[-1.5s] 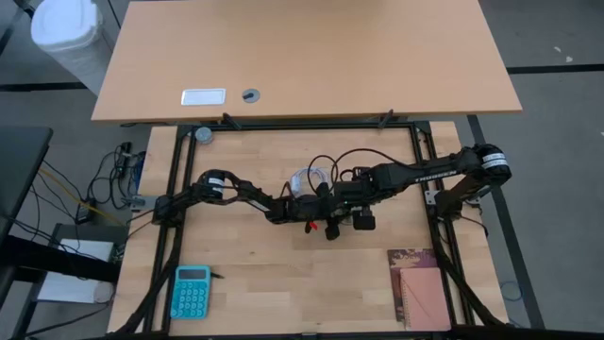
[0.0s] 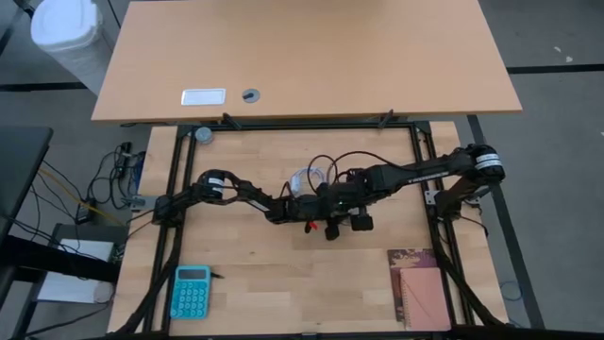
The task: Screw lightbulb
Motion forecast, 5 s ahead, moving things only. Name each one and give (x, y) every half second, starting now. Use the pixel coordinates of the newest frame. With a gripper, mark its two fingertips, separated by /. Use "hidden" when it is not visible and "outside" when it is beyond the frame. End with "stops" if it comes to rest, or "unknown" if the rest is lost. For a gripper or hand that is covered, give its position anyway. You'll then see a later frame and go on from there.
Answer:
robot's left gripper: (350, 206)/(352, 215) (350, 206)/(352, 215) (350, 206)/(352, 216) (350, 206)/(352, 216) (350, 206)/(352, 216) (350, 206)/(352, 216) (350, 207)/(352, 216) (348, 205)/(351, 215) (346, 202)/(350, 212) (341, 197)/(347, 205) (341, 197)/(347, 205)
robot's right gripper: (353, 216)/(351, 192) (347, 218)/(344, 196) (348, 218)/(344, 197) (348, 214)/(345, 198) (353, 210)/(350, 194) (353, 210)/(350, 195) (353, 211)/(352, 196) (352, 210)/(352, 195) (347, 211)/(350, 197) (340, 207)/(348, 195) (336, 205)/(346, 194)

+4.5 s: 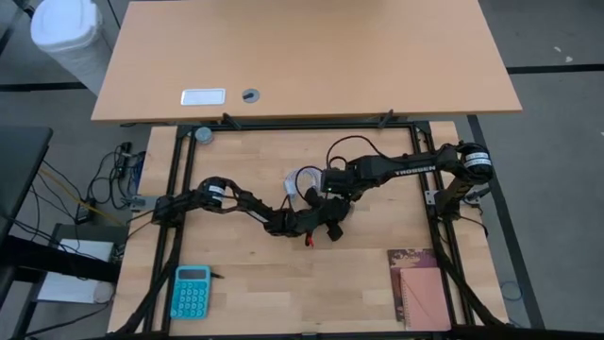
round lamp socket base: (343, 210) hidden hidden hidden (346, 217) (347, 222) stops
robot's left gripper: (341, 197)/(347, 205) (341, 197)/(347, 205) (344, 199)/(349, 207) (344, 200)/(349, 209) (348, 206)/(351, 216) (351, 212)/(353, 222) (351, 212)/(353, 222) (351, 212)/(353, 222) (352, 212)/(353, 222) (350, 207)/(352, 216) (350, 207)/(353, 217)
robot's right gripper: (340, 207)/(348, 195) (336, 205)/(346, 194) (337, 210)/(348, 193) (349, 212)/(356, 194) (354, 211)/(351, 191) (354, 219)/(348, 199) (348, 219)/(343, 200) (346, 217)/(342, 200) (347, 216)/(343, 200) (355, 214)/(352, 197) (351, 218)/(348, 201)

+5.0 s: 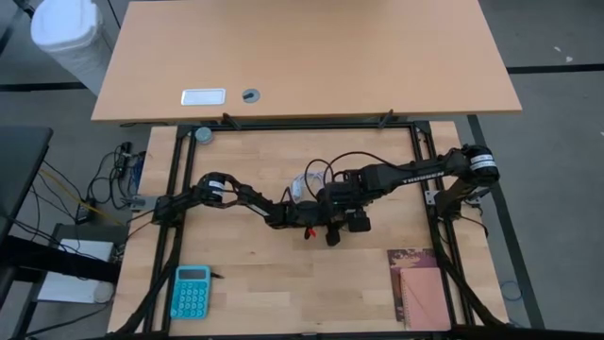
robot's right gripper: (351, 218)/(348, 201) (354, 223)/(352, 206) (353, 220)/(351, 204) (352, 219)/(349, 204) (353, 219)/(348, 204) (353, 218)/(348, 201) (350, 219)/(345, 201) (356, 211)/(353, 193) (362, 200)/(362, 180) (367, 208)/(366, 189) (366, 212)/(364, 193)

